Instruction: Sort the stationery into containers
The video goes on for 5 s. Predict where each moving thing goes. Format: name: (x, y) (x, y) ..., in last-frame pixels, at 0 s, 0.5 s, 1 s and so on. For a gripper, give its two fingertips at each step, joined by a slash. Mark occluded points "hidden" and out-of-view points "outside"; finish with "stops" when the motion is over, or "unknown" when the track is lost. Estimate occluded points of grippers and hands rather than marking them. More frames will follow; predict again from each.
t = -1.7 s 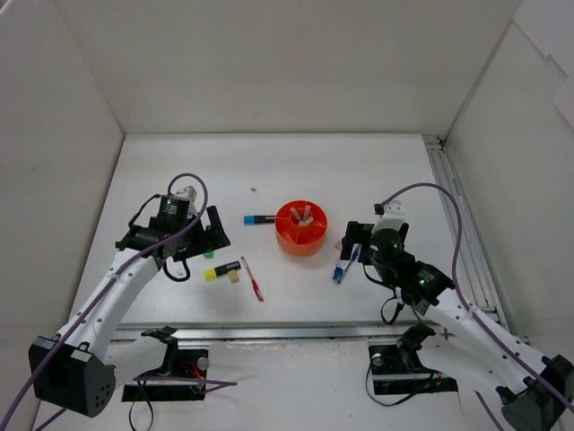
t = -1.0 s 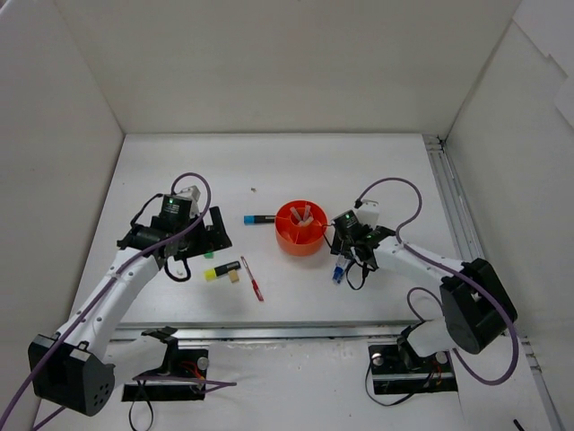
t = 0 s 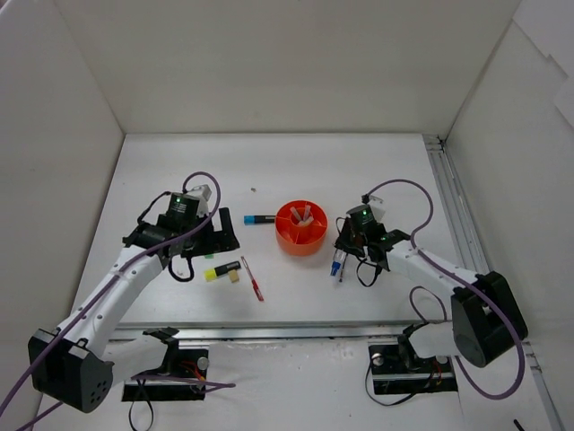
clear bottle with blue cap: (337, 263) (331, 260) (324, 250) (319, 229) (314, 222) (311, 220) (308, 221) (304, 221) (300, 222) hidden (276, 222)
robot's left gripper: (209, 250)/(239, 245) (271, 256)/(295, 274) (288, 243)/(314, 263) (294, 228)/(320, 251) (305, 220)/(332, 242) (304, 218)/(326, 235) (303, 218)/(318, 229) (304, 219)/(311, 224) (295, 218)/(302, 223) (266, 201)/(275, 203) (272, 215)/(280, 217)
robot's right gripper: (338, 244)/(345, 246) (335, 241)/(340, 245) (327, 236)/(328, 242) (324, 219)/(323, 226) (314, 214)/(312, 221) (313, 210)/(310, 217) (307, 215)/(304, 223) (306, 216)/(304, 223) (304, 210)/(300, 227) (326, 199)/(326, 223) (371, 200)/(393, 217)

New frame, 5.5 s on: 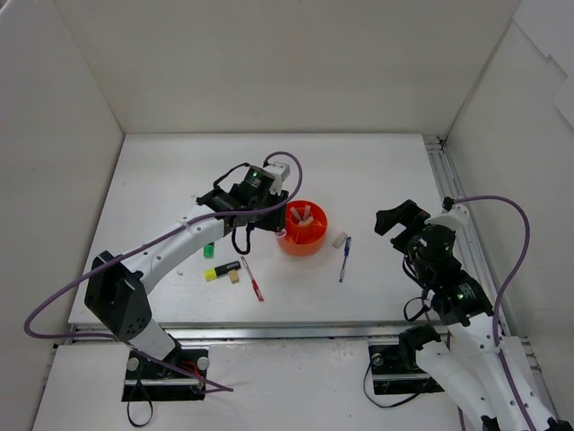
red pen: (252, 279) (252, 279) (252, 279) (252, 279) (252, 279) (252, 279) (252, 279) hidden (257, 277) (270, 275) (286, 286)
robot's left gripper: (276, 222)/(284, 225) (280, 218)/(287, 220) (283, 224)/(290, 226) (280, 221)/(297, 227) (257, 205)/(288, 214) (198, 234)/(233, 233) (182, 250)/(217, 243) (180, 257)/(214, 250) (181, 257)/(216, 250) (220, 253)/(251, 259) (262, 257)/(284, 281)
robot's right gripper: (378, 213)/(404, 229) (383, 218)/(409, 235) (385, 220)/(411, 238) (384, 225)/(410, 240) (366, 228)/(396, 233) (296, 265)/(323, 248) (247, 294)/(268, 272) (249, 294)/(259, 284) (260, 284)/(260, 284) (270, 281)/(270, 280) (283, 289)/(283, 289)

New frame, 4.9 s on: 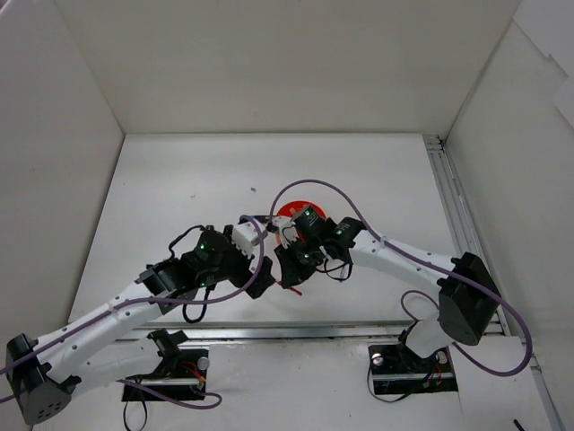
red pen: (283, 285) (292, 288) (299, 291) hidden hidden (278, 266) (292, 259) (312, 246) (313, 234) (310, 228) (312, 232)
robot's left gripper: (251, 258)/(275, 279) (275, 268)/(291, 297) (289, 279)/(298, 296) (295, 285)/(296, 286) (282, 264)/(283, 265) (290, 256)/(291, 256) (294, 253)/(294, 253) (275, 242)/(304, 260) (215, 239)/(248, 244) (205, 245)/(238, 247) (202, 244)/(234, 243)
robot's right gripper: (283, 287)/(283, 286) (294, 286)/(294, 286) (297, 293)/(298, 292) (299, 280)/(306, 270) (313, 248)/(337, 238) (278, 233)/(298, 231) (285, 228)/(286, 228) (310, 220)/(312, 220) (306, 207)/(308, 206) (301, 197)/(303, 197) (295, 210)/(306, 207)

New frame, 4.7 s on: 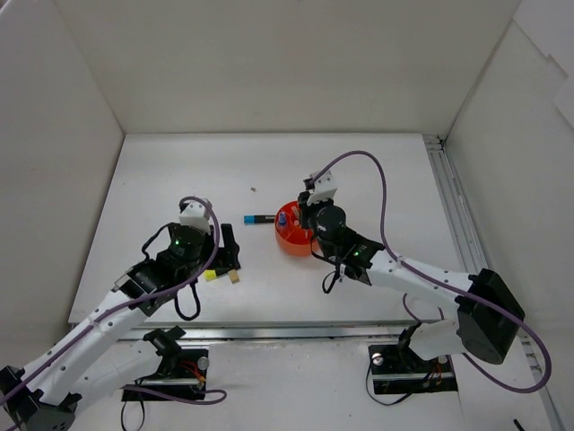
red pen: (310, 227) (313, 235) (316, 239) (317, 239) (317, 239) (317, 239) (317, 239) (317, 239) hidden hidden hidden
blue pen: (344, 260) (344, 260) (344, 260) (345, 260) (345, 260) (346, 261) (351, 261) (328, 223) (299, 214) (297, 216) (295, 222)
robot's right gripper: (300, 198)/(302, 198) (296, 215)/(319, 210) (338, 225)/(370, 229) (346, 252)/(377, 258) (339, 251)/(363, 256) (346, 251)/(350, 252) (352, 256)/(352, 256) (331, 206)/(332, 206) (295, 205)/(295, 205) (289, 206)/(290, 205) (291, 215)/(292, 214)

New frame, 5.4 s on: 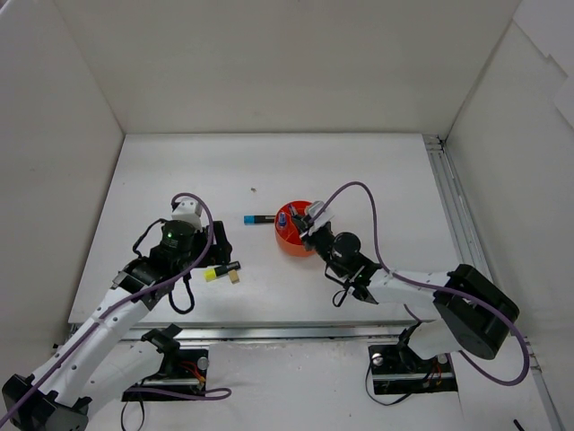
blue pen: (297, 224) (290, 238) stops
white eraser: hidden hidden (339, 240) (339, 240) (339, 240) (339, 237) (326, 214) hidden hidden hidden (303, 213)
robot's left gripper: (198, 248)/(229, 246) (198, 248)/(229, 246) (196, 248)/(228, 246) (194, 248)/(226, 246) (193, 249)/(225, 247) (193, 248)/(225, 246) (195, 248)/(226, 246) (194, 248)/(225, 246) (195, 252)/(227, 249) (196, 259)/(227, 255) (198, 262)/(228, 257)
robot's right gripper: (293, 218)/(294, 217) (292, 221)/(309, 210) (327, 188)/(360, 193) (350, 228)/(377, 240) (335, 235)/(359, 247) (342, 236)/(345, 237) (332, 200)/(336, 200) (322, 200)/(326, 200) (315, 205)/(319, 205) (318, 206)/(323, 205) (310, 208)/(326, 208)

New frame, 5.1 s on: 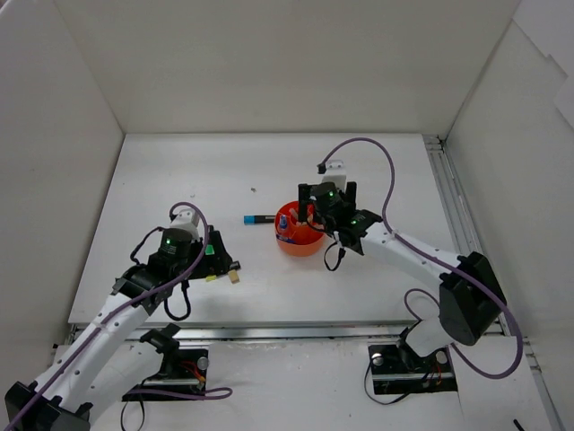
tan eraser: (233, 277) (233, 277) (233, 277) (233, 277) hidden hidden (284, 271) (284, 268) hidden (291, 254) (322, 222)
robot's left gripper: (200, 263)/(230, 259) (216, 281)/(246, 277) (225, 278)/(247, 275) (235, 275)/(238, 275) (246, 268)/(249, 268) (275, 273)/(277, 275) (283, 270)/(285, 273) (283, 268)/(285, 271) (283, 265)/(285, 268) (274, 251)/(292, 272) (232, 241)/(264, 254)
robot's right gripper: (305, 207)/(335, 206) (333, 196)/(367, 201) (345, 207)/(379, 213) (346, 209)/(379, 215) (336, 217)/(369, 217) (288, 257)/(310, 248) (284, 268)/(295, 266) (282, 267)/(290, 267) (282, 265)/(282, 265) (287, 254)/(288, 254) (326, 219)/(326, 219)

